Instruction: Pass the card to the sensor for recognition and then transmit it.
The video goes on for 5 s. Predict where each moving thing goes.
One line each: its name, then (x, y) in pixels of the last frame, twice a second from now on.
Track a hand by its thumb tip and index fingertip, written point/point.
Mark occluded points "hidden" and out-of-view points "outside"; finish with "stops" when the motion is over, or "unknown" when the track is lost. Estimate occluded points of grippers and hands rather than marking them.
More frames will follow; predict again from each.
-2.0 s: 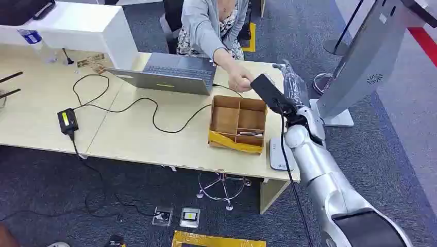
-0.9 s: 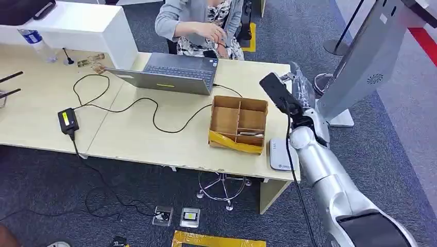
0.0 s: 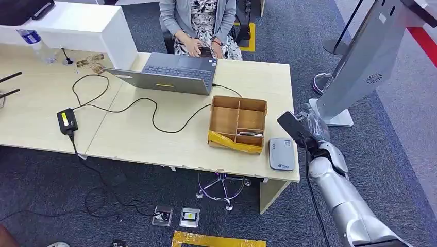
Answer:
robot hand: (294, 121)/(296, 116) (292, 129)/(295, 124) (301, 138)/(305, 134) (311, 149)/(315, 145) (310, 141)/(314, 136) (304, 145)/(308, 140) (298, 148)/(301, 143) (301, 148)/(305, 143) (300, 129)/(303, 124) (285, 100)/(287, 94) (259, 88)/(258, 81)
human hand on the left: (203, 45)/(201, 53) (201, 46)/(199, 55) (203, 46)/(201, 55) (203, 46)/(201, 55) (203, 46)/(204, 55) outside outside outside outside outside (251, 73)/(242, 80)

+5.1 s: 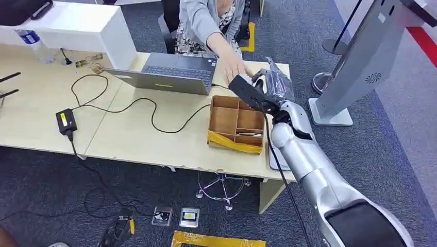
yellow printed card: (249, 81) (247, 83) (240, 74) (237, 76) (234, 77) stops
robot hand: (253, 86)/(253, 78) (253, 89)/(252, 83) (250, 95)/(253, 62) (261, 107)/(266, 73) (272, 120)/(279, 84) (269, 137)/(282, 99) (253, 158)/(268, 120) (249, 166)/(257, 128) (246, 157)/(250, 118) (233, 147)/(237, 107) (226, 150)/(229, 112)
human hand on the left: (251, 73)/(242, 80) (251, 81)/(241, 92) (240, 70)/(235, 78) (229, 61)/(225, 69) (218, 53)/(216, 61) (210, 48)/(210, 56) (209, 47)/(206, 56) (206, 46)/(201, 55) stops

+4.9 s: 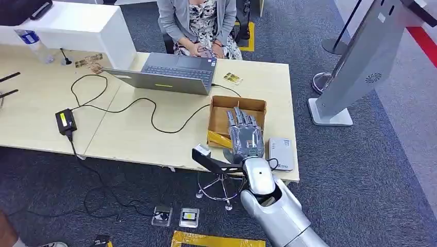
robot hand: (226, 150)/(229, 112) (226, 149)/(228, 111) (230, 146)/(232, 110) (235, 147)/(237, 113) (239, 146)/(242, 113) (243, 144)/(247, 110) (246, 142)/(249, 113) (245, 143)/(248, 124) (245, 146)/(248, 130) (246, 145)/(249, 132) (249, 134)/(253, 120)

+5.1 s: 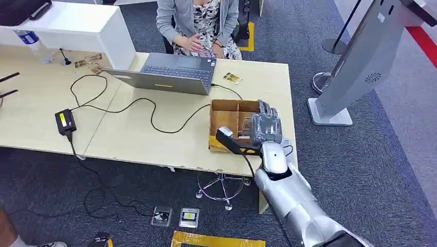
yellow printed card: (249, 125) (252, 99) (253, 82) (250, 78) (245, 77) (236, 69) (233, 66) (237, 75) stops
robot hand: (249, 132)/(253, 117) (254, 105)/(257, 89) (256, 87)/(258, 71) (254, 83)/(257, 67) (250, 82)/(252, 65) (243, 83)/(243, 61) (265, 80)/(267, 54) (305, 75)/(312, 50) outside outside outside
human hand on the left: (200, 35)/(203, 47) (209, 39)/(208, 51) (221, 48)/(218, 60) (236, 66)/(235, 76) (242, 77)/(242, 84) (236, 66)/(237, 73) (230, 52)/(231, 61) (209, 47)/(209, 57) (186, 48)/(184, 54) (188, 47)/(187, 54) (190, 47)/(189, 54)

